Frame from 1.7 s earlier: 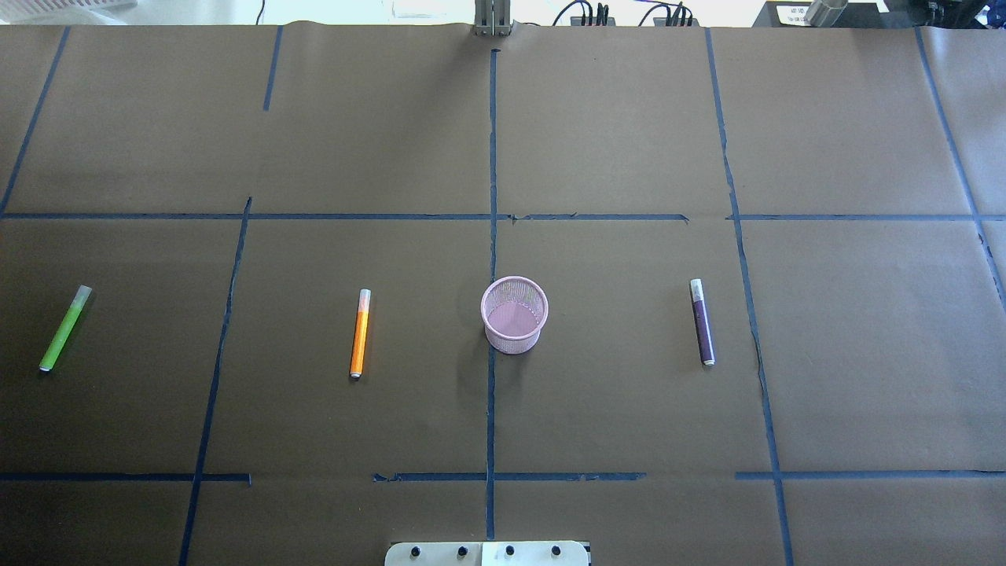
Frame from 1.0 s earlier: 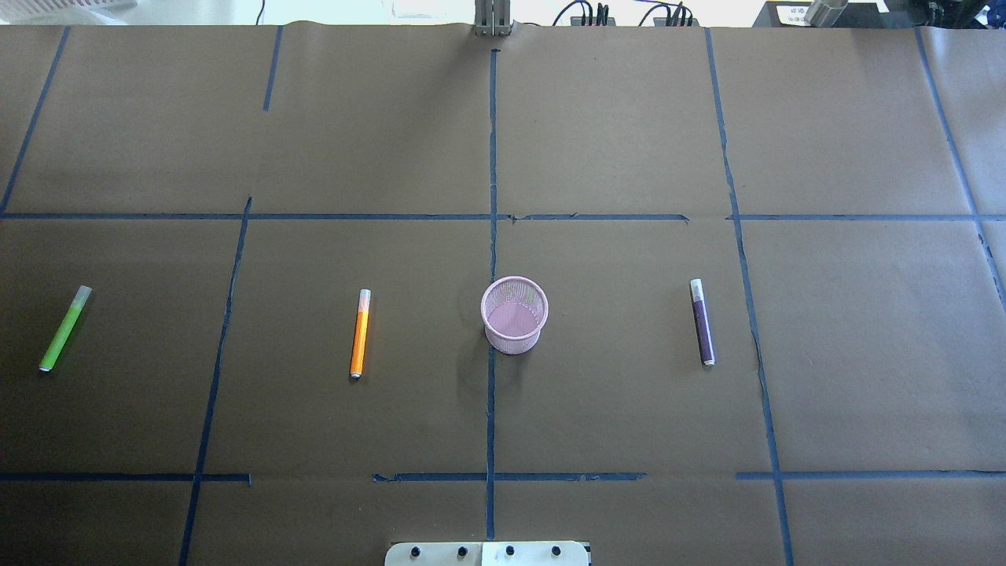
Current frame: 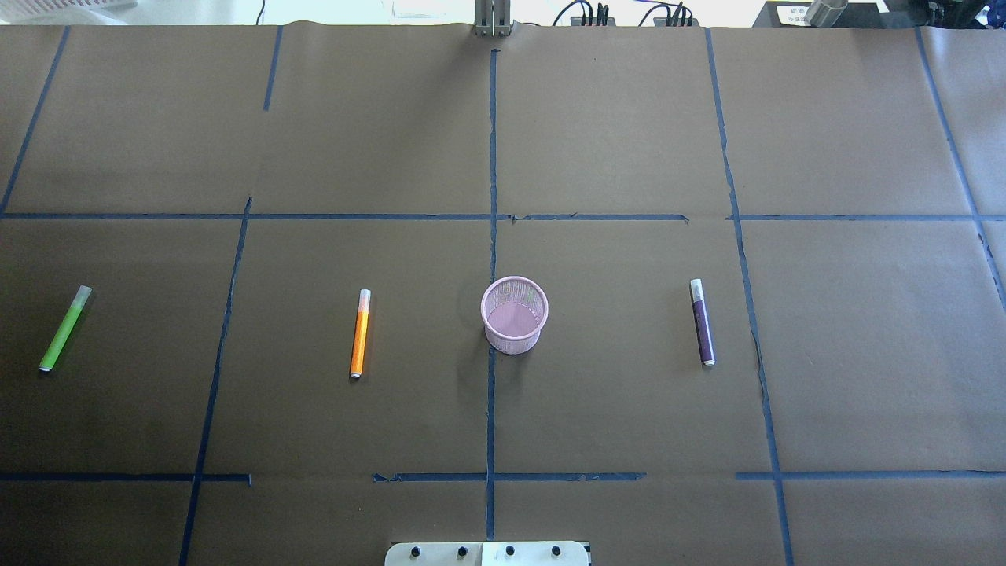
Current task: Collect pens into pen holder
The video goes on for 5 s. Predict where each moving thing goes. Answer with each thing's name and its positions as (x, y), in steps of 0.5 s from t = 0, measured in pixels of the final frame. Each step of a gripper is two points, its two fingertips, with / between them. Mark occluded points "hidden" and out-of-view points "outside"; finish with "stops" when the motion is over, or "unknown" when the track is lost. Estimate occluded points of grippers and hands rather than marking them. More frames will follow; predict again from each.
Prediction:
green pen: (66, 329) (66, 329) (66, 329) (66, 329) (66, 329) (66, 329) (66, 328) (67, 321) (88, 284) (119, 237) (168, 202)
robot's left gripper: outside outside/(39, 267) (31, 279)/(82, 292) (40, 294)/(88, 307) (46, 303)/(90, 315) (53, 309)/(94, 320) (67, 313)/(87, 319) (72, 307)/(82, 310) (81, 270)/(91, 273) (120, 216)/(130, 220) (166, 180)/(177, 181)

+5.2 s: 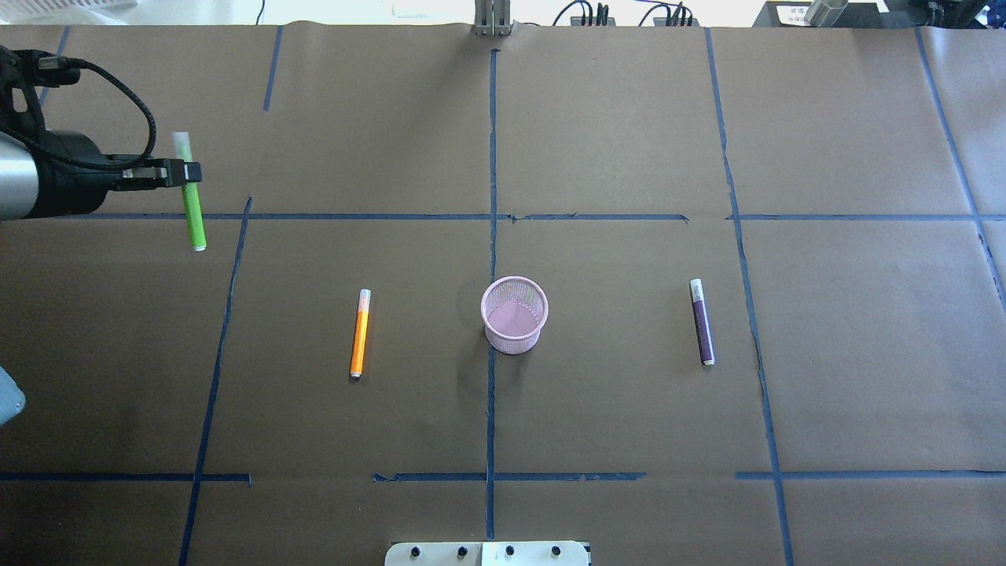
green pen: (190, 192) (268, 189) (384, 232) (480, 268) hidden hidden hidden (512, 307) stops
robot's left gripper: (188, 172)/(200, 172) (264, 170)/(276, 170) (377, 212)/(390, 212) (469, 242)/(482, 241) (506, 251)/(518, 249) (493, 256)/(529, 252) (484, 261)/(554, 258) (456, 277)/(529, 278) (374, 300)/(444, 300) (341, 302)/(411, 306) (339, 302)/(409, 306)

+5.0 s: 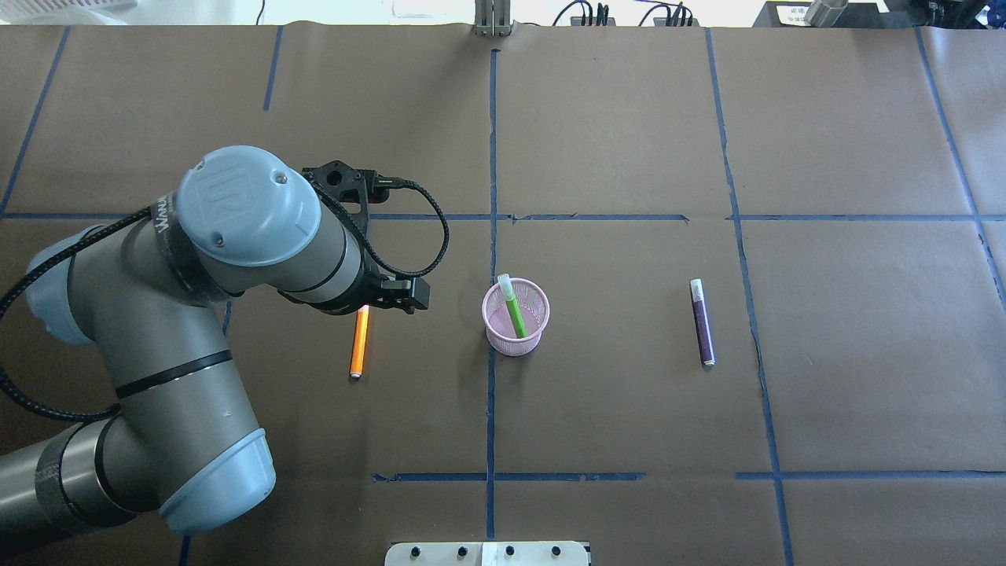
robot's left gripper: (339, 302)/(408, 306) (337, 305)/(406, 309) (336, 306)/(405, 310) (336, 306)/(404, 310) (336, 306)/(405, 310) (336, 305)/(405, 309) (336, 305)/(405, 309) (334, 304)/(404, 308) (330, 304)/(399, 308) (323, 300)/(393, 301) (319, 295)/(389, 293)
robot's right gripper: outside outside outside outside outside outside outside outside (967, 199)/(976, 196) (843, 162)/(853, 161) (714, 173)/(724, 174)

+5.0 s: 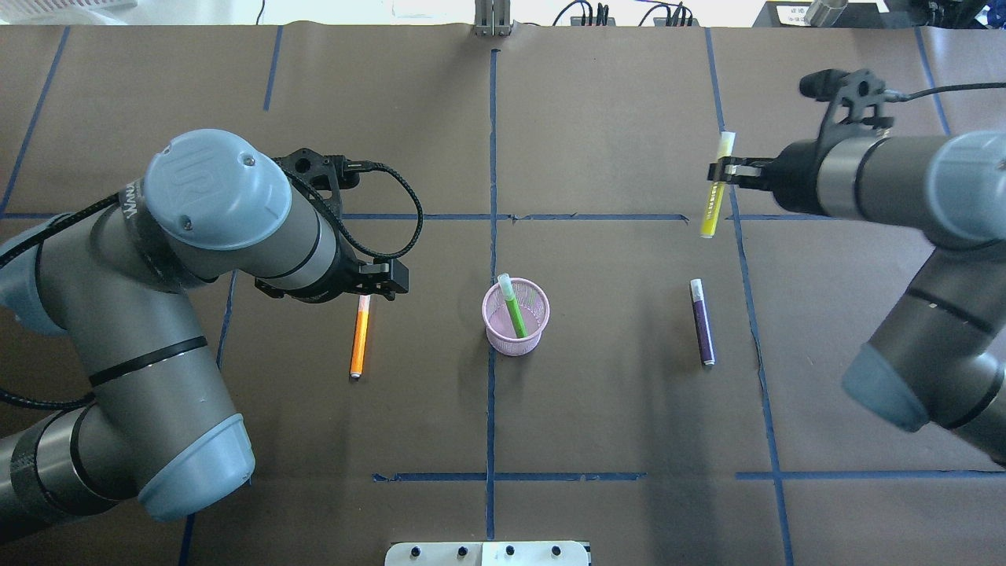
yellow pen: (717, 186) (579, 226) (535, 253) (528, 284) (517, 305) (528, 314) stops
robot's left gripper: (319, 295)/(389, 293) (318, 296)/(388, 294) (319, 296)/(389, 294) (319, 296)/(389, 294) (320, 296)/(389, 294) (320, 296)/(389, 295) (320, 299)/(389, 296) (330, 300)/(393, 297) (330, 304)/(389, 302) stops
robot's right gripper: (708, 174)/(718, 175) (575, 214)/(586, 215) (529, 242)/(540, 243) (523, 270)/(534, 270) (512, 271)/(549, 271) (503, 256)/(566, 258) (553, 246)/(619, 253) (606, 232)/(675, 240) (631, 226)/(699, 231) stops

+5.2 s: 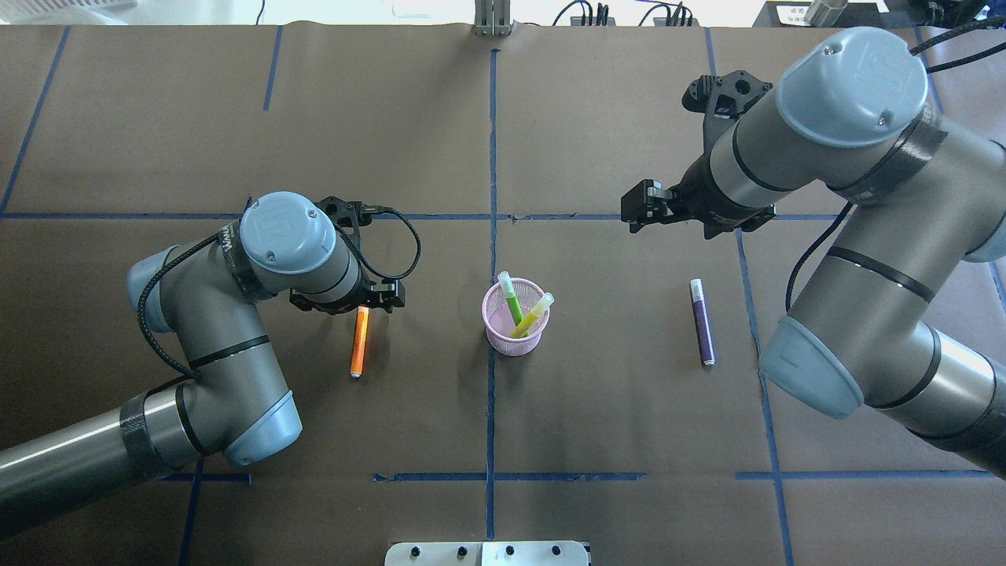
orange pen: (360, 333) (360, 333) (360, 333) (360, 333) (360, 333) (360, 333) (365, 333) (372, 325) (392, 291) (432, 259) (473, 261)
robot's left gripper: (337, 309)/(388, 308) (338, 311)/(387, 310) (339, 314)/(387, 312) (347, 315)/(380, 314) (354, 315)/(374, 315) (354, 319)/(374, 318) (360, 320)/(370, 320) (366, 315)/(377, 315) (386, 274)/(397, 274) (427, 233)/(440, 233) (469, 235)/(482, 236)

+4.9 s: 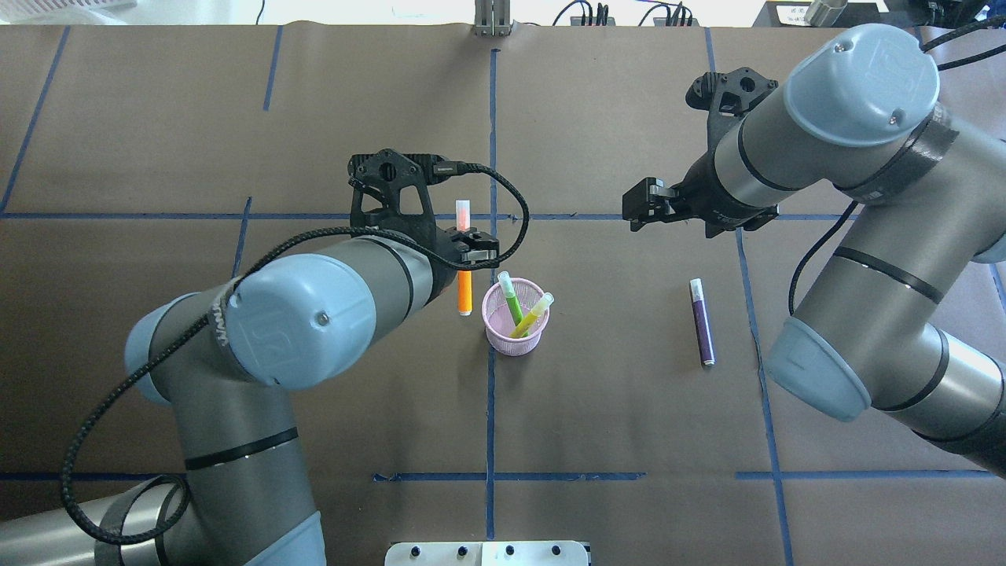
orange pen: (464, 258) (493, 269) (505, 288) (517, 306) (523, 314) stops
robot's left gripper: (459, 235)/(472, 235) (487, 237)/(499, 239) (493, 252)/(506, 254) (497, 257)/(524, 261) (486, 254)/(550, 271) (450, 272)/(519, 296) (351, 277)/(421, 294) (312, 282)/(384, 297) stops
robot's right gripper: (635, 225)/(704, 231) (635, 225)/(703, 231) (636, 226)/(704, 232) (638, 227)/(706, 233) (638, 227)/(706, 233) (638, 228)/(706, 234) (634, 240)/(701, 244) (642, 250)/(706, 252) (651, 263)/(710, 263) (664, 282)/(721, 281) (679, 297)/(733, 297)

